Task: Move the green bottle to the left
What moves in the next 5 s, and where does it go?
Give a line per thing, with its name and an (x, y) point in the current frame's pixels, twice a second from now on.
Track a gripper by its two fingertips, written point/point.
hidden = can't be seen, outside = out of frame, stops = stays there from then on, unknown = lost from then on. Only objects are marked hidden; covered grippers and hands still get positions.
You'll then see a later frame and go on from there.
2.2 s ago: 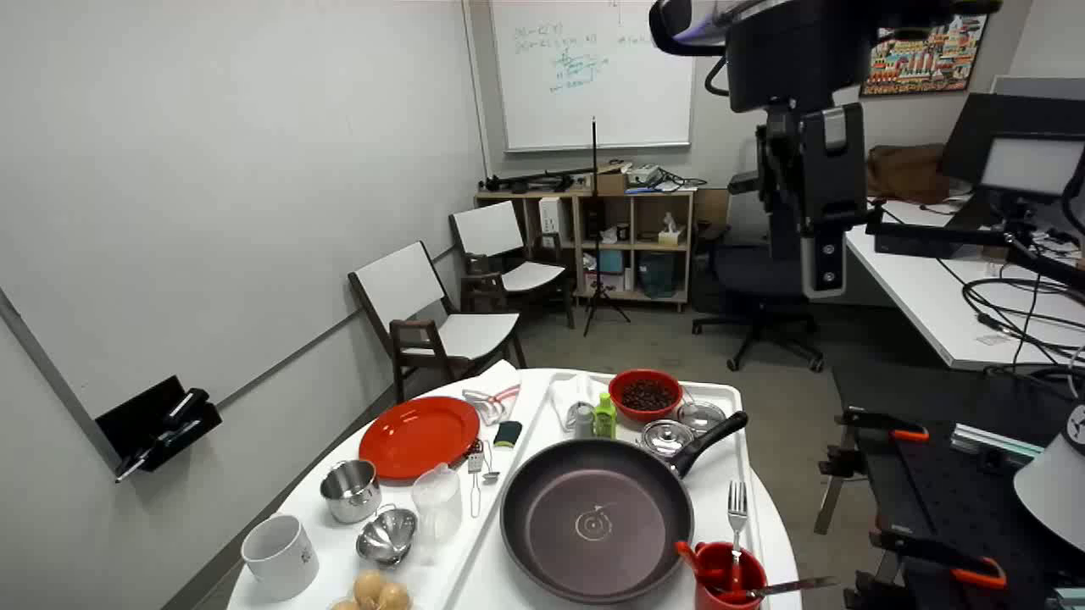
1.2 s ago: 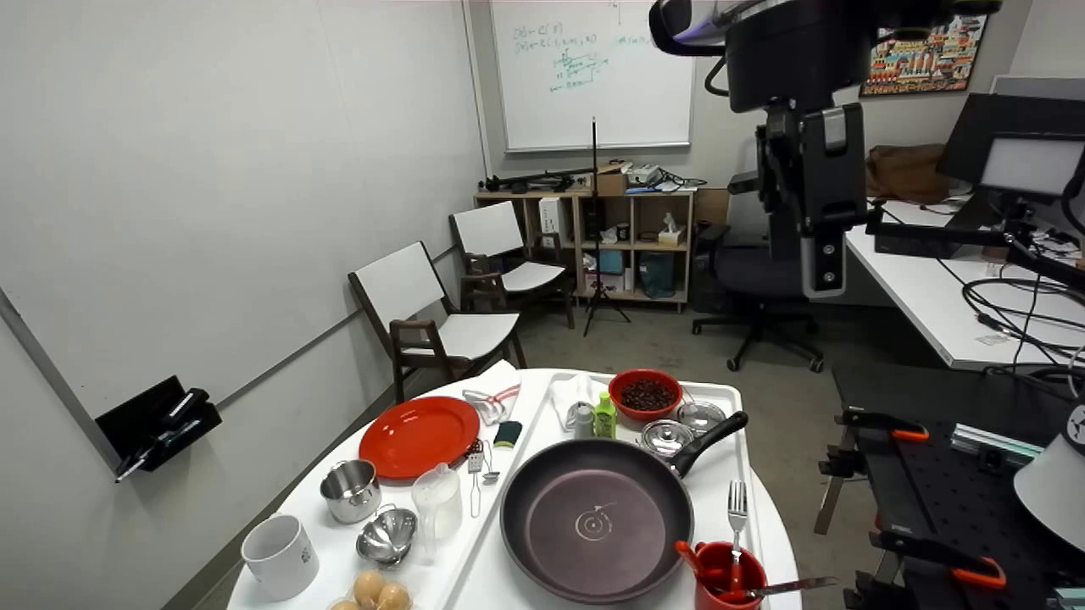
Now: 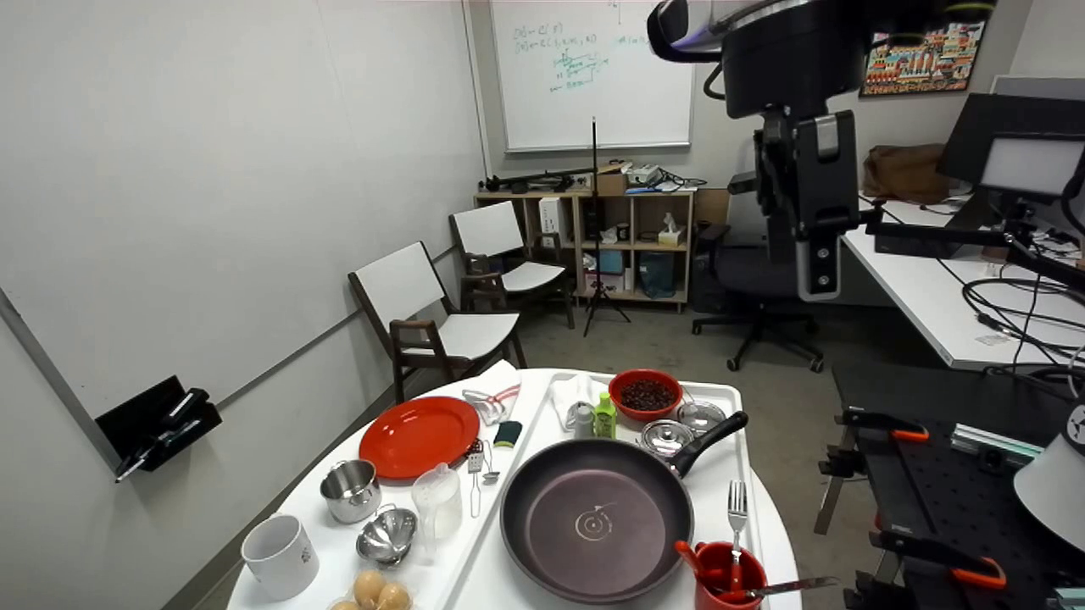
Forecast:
gripper: (787, 265)/(815, 300) (746, 271)/(745, 301) (718, 249)/(702, 279) (717, 245)/(698, 277) (714, 260)/(689, 284) (684, 284)/(668, 303) (663, 300)/(651, 318) (646, 324)/(635, 345) (635, 343)/(621, 367) (623, 350)/(603, 375) (630, 361)/(607, 387)

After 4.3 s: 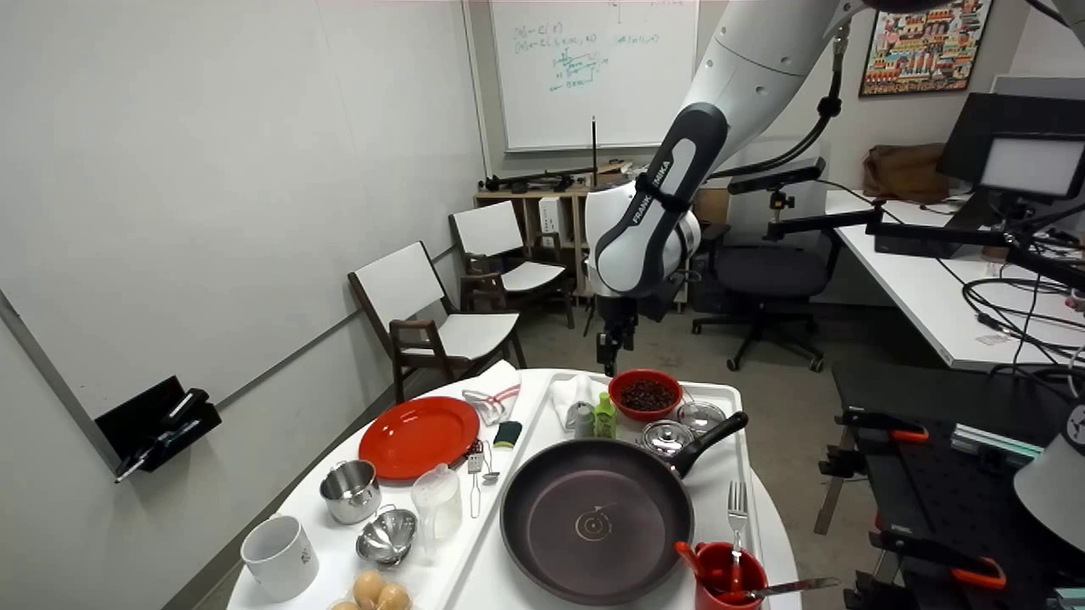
green bottle: (605, 417) (605, 417) (605, 417) (605, 417) (605, 417) (605, 417) (604, 417) (601, 415) (596, 412) (587, 399) (577, 381)
gripper: (628, 349)/(610, 375) (624, 353)/(601, 378) (635, 372)/(613, 398) (626, 381)/(606, 406) (617, 386)/(599, 411) (621, 393)/(603, 419) (620, 401)/(606, 422) (615, 410)/(609, 418) (612, 408)/(606, 417) (599, 391)/(592, 399) (587, 372)/(581, 380)

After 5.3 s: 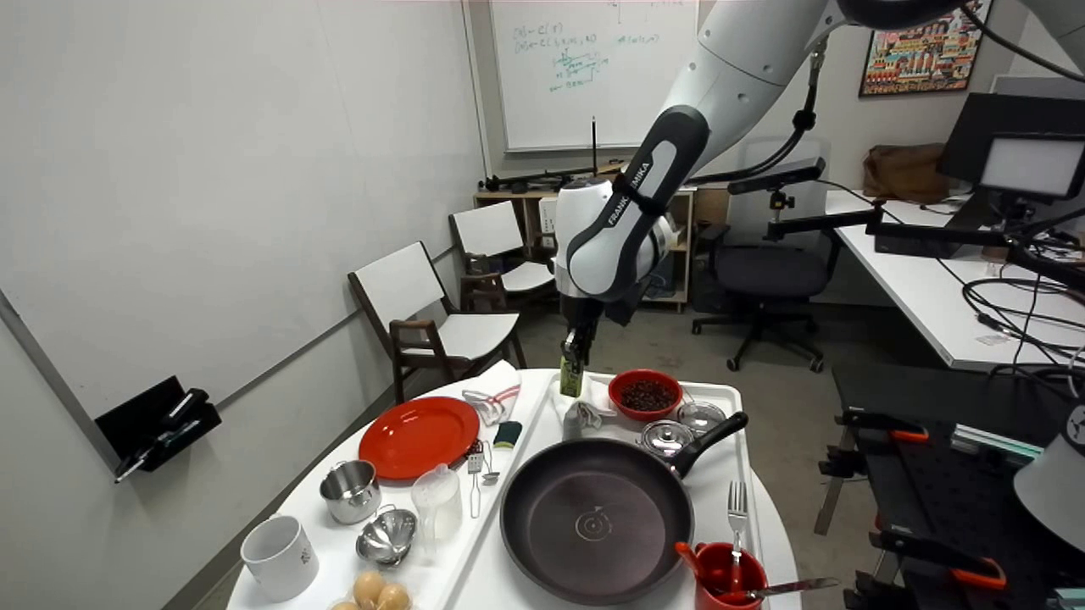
green bottle: (571, 371) (572, 389) (575, 408) (583, 430) (590, 441) (590, 441) (589, 462) (575, 502) (582, 537) (596, 570) (607, 595)
gripper: (583, 364)/(577, 372) (581, 371)/(577, 381) (586, 393)/(587, 407) (591, 415)/(599, 431) (595, 422)/(605, 438) (595, 422)/(605, 438) (594, 441)/(605, 457) (577, 480)/(589, 496) (574, 522)/(589, 538) (586, 553)/(605, 568) (605, 570)/(626, 583)

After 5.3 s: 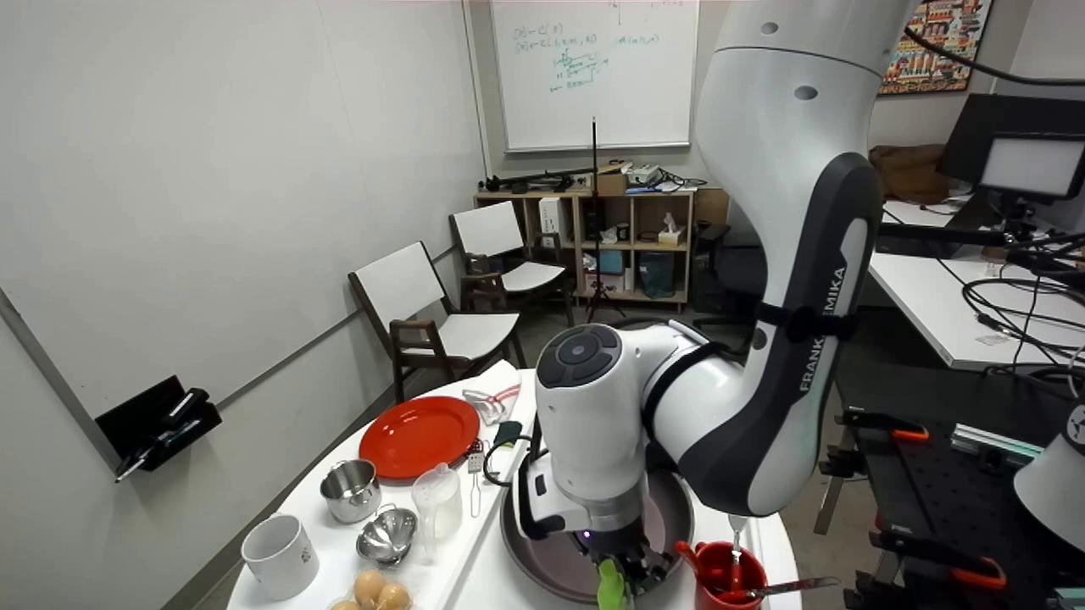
green bottle: (612, 602) (608, 599) (605, 595) (599, 596) (597, 599) (594, 603) (587, 606) stops
gripper: (608, 575)/(629, 588) (605, 572)/(626, 585) (600, 567)/(621, 579) (592, 569)/(613, 582) (593, 571)/(614, 583) (586, 578)/(608, 590) (579, 583)/(601, 595) (580, 597)/(601, 608) stops

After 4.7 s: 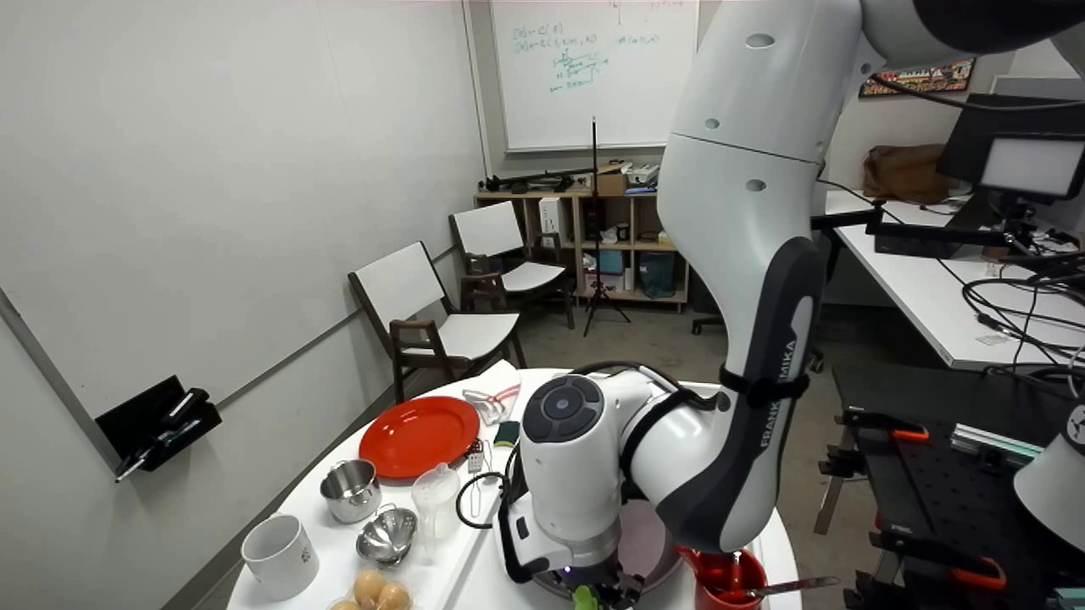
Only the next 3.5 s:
gripper: (580, 598)/(601, 608) (580, 596)/(601, 607) (570, 587)/(612, 608) (559, 578)/(620, 608) (553, 575)/(614, 608) (527, 544)/(584, 587) (537, 490)/(577, 546) (569, 431)/(583, 481)

